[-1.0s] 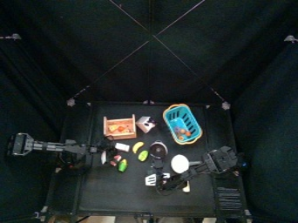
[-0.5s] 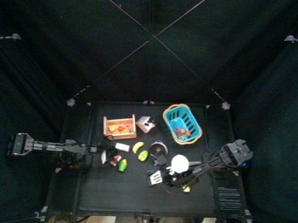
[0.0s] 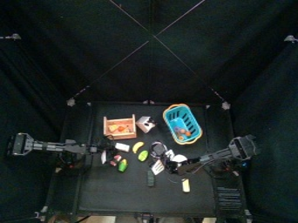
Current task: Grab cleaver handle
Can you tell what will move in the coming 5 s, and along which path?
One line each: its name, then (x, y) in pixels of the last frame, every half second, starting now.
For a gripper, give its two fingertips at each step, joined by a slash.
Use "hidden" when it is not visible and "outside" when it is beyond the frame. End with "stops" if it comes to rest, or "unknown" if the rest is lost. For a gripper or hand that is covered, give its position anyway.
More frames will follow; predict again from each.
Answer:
robot's right gripper: (147, 163)/(155, 155) (145, 140)/(152, 134) (141, 133)/(149, 127) (142, 128)/(149, 122) (142, 128)/(149, 121) (143, 128)/(149, 122) (143, 128)/(148, 123) (143, 127)/(147, 123) (144, 126)/(146, 124) (143, 128)/(146, 126) (143, 132)/(145, 130)

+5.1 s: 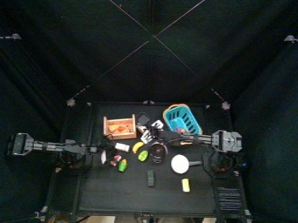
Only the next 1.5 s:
robot's right gripper: (143, 133)/(145, 131) (144, 134)/(146, 131) (149, 134)/(152, 131) (155, 138)/(157, 135)

